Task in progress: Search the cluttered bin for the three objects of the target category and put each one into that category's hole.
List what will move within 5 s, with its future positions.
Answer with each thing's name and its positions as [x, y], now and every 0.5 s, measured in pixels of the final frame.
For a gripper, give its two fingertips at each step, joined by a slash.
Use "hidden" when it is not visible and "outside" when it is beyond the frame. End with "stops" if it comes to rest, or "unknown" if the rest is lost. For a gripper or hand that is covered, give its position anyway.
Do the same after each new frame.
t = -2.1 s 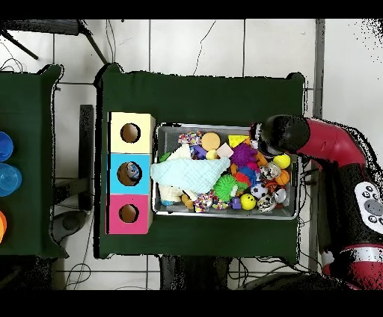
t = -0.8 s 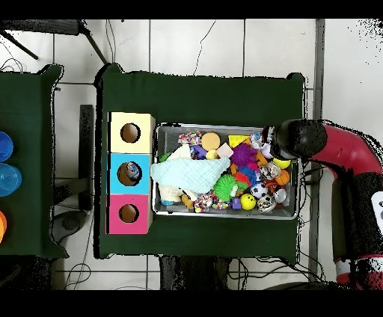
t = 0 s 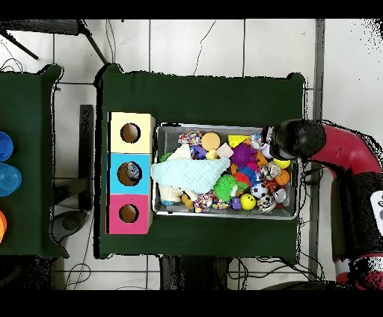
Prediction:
gripper: [269, 134]/[280, 136] [266, 134]/[278, 135] [264, 133]/[276, 134] [264, 131]/[276, 132] [264, 130]/[276, 131] [263, 131]/[275, 132] [257, 131]/[268, 132] [251, 131]/[263, 131] [251, 131]/[263, 131] [251, 130]/[263, 131] [257, 130]/[269, 131]

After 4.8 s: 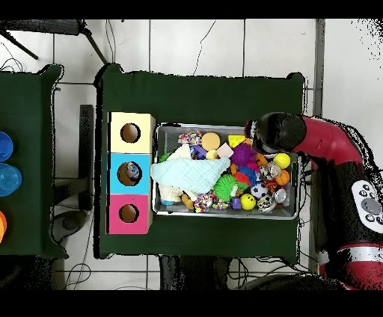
gripper: [253, 129]/[265, 130] [262, 131]/[273, 133] [263, 130]/[275, 131] [263, 127]/[275, 129] [267, 119]/[278, 120] [263, 120]/[274, 121] [256, 123]/[268, 124] [256, 124]/[267, 125] [256, 124]/[267, 125] [256, 126]/[268, 127] [259, 129]/[270, 130]

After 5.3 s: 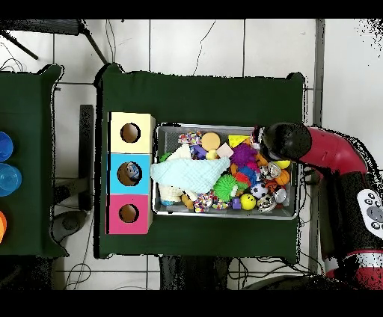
gripper: [261, 133]/[273, 134] [260, 141]/[271, 142] [258, 142]/[270, 143] [260, 140]/[271, 141] [263, 130]/[275, 131] [268, 122]/[279, 124] [267, 123]/[279, 124] [263, 129]/[275, 131] [262, 130]/[274, 132] stops

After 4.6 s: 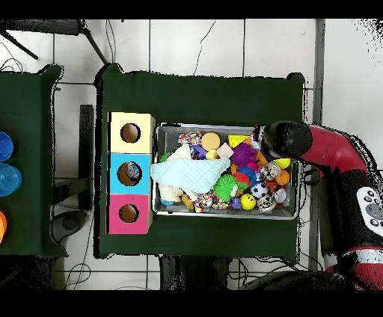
gripper: [261, 132]/[273, 133] [261, 132]/[272, 133] [260, 134]/[271, 135] [258, 135]/[269, 137] [259, 136]/[268, 137] [264, 137]/[264, 137] [264, 137]/[264, 137] [264, 137]/[264, 137] [265, 136]/[265, 136] [268, 136]/[268, 136] [272, 133]/[272, 133]

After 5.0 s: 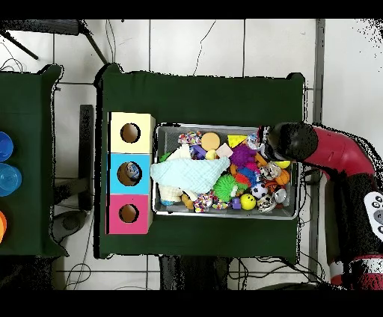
gripper: [272, 133]/[272, 133] [273, 132]/[273, 132] [273, 132]/[273, 132] [273, 133]/[273, 133] [272, 133]/[272, 133] [271, 133]/[274, 133] [267, 132]/[279, 133] [268, 131]/[280, 132] [267, 132]/[279, 133] [265, 138]/[277, 139] [264, 142]/[277, 144]

